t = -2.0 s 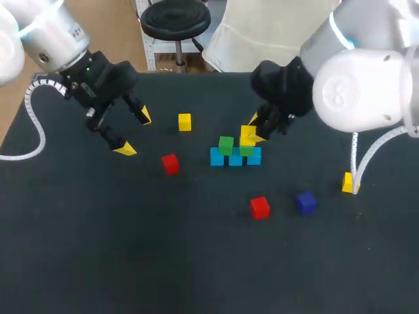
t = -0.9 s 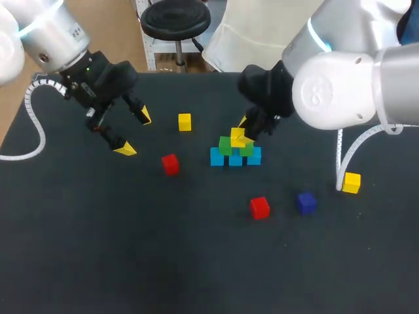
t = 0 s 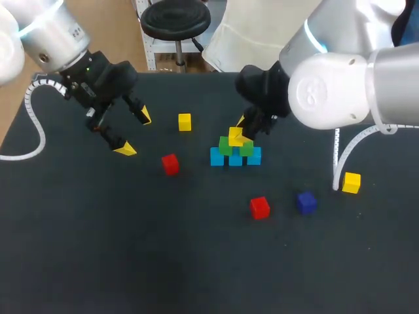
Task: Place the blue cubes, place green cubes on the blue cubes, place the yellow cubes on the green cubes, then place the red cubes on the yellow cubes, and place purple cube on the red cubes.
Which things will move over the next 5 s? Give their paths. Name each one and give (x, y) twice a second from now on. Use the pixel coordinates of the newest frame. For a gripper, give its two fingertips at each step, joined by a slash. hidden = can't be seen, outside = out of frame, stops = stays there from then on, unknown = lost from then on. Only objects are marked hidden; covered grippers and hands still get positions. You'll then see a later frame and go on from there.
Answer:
robot's right gripper: (240, 139)/(241, 129) (240, 139)/(241, 130) (240, 140)/(241, 130) (240, 141)/(241, 129) (241, 141)/(244, 118) (288, 145)/(293, 116) (330, 173)/(337, 143) (352, 187)/(359, 155) (360, 194)/(364, 162) (358, 199)/(360, 169) (357, 194)/(358, 172)

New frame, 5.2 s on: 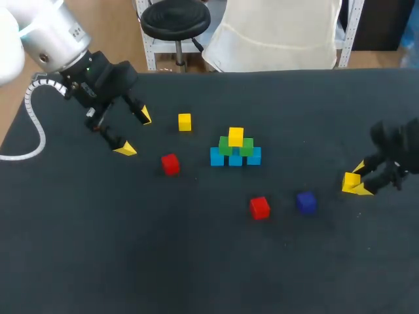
yellow cube: (351, 183) (343, 169) (327, 152) (286, 128) (266, 129) (260, 132) (255, 135) (253, 136) stops
robot's right gripper: (356, 191)/(356, 176) (354, 184)/(354, 174) (332, 152)/(331, 142) (289, 131)/(287, 121) (270, 132)/(270, 123) (264, 136)/(264, 126) (259, 139)/(258, 130) (257, 140)/(257, 131) stops

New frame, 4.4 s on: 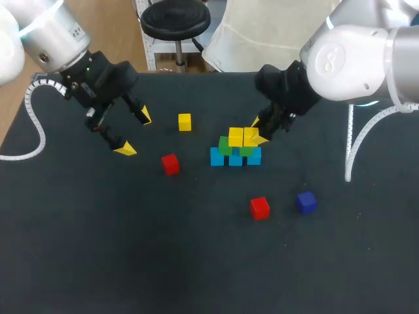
robot's right gripper: (255, 141)/(255, 132) (255, 141)/(255, 132) (254, 141)/(254, 132) (254, 141)/(254, 132) (254, 146)/(254, 127) (266, 145)/(266, 119) (270, 143)/(270, 133) (266, 138)/(266, 138) (263, 136)/(263, 136) (265, 136)/(265, 135) (288, 136)/(287, 128)

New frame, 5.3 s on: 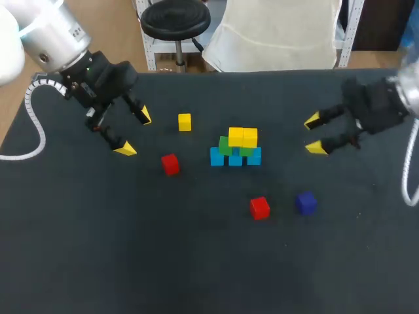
yellow cube: (185, 122) (185, 122) (185, 122) (185, 122) (185, 122) (185, 122) (185, 122) (185, 122) (186, 119) (188, 116) (192, 115)
robot's left gripper: (147, 123)/(133, 152) (147, 123)/(133, 152) (146, 121)/(132, 150) (157, 111)/(149, 139) (172, 105)/(166, 131) (180, 102)/(174, 126) (183, 106)/(178, 129) (183, 110)/(181, 125) (183, 116)/(183, 124) (183, 105)/(181, 113) (190, 108)/(188, 117)
robot's right gripper: (311, 149)/(310, 127) (335, 155)/(334, 125) stops

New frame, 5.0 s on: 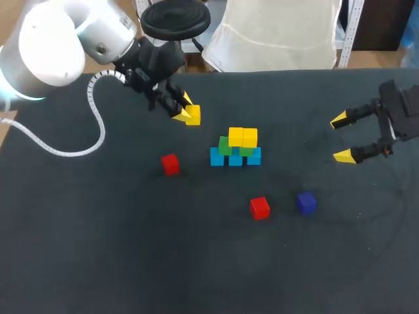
yellow cube: (192, 115) (202, 128) (211, 135) (214, 136) (216, 135) (218, 135) (220, 135) (221, 134) (194, 127) (177, 123) (177, 123)
robot's left gripper: (190, 108)/(188, 117) (199, 120)/(198, 130) (208, 127)/(207, 138) (211, 129)/(209, 139) (213, 128)/(212, 138) (215, 127)/(213, 137) (217, 128)/(215, 137) (218, 127)/(216, 136) (217, 122)/(213, 142) (193, 108)/(192, 135) (170, 100)/(170, 128)

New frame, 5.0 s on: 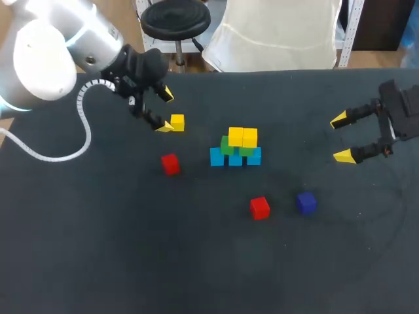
robot's left gripper: (170, 100)/(170, 128) (183, 103)/(179, 130) (194, 109)/(188, 136) (209, 122)/(200, 150) (219, 124)/(208, 151) (228, 126)/(218, 152) (229, 128)/(219, 154) (227, 137)/(223, 145) (225, 137)/(222, 145) (226, 133)/(220, 150) (216, 120)/(210, 140)

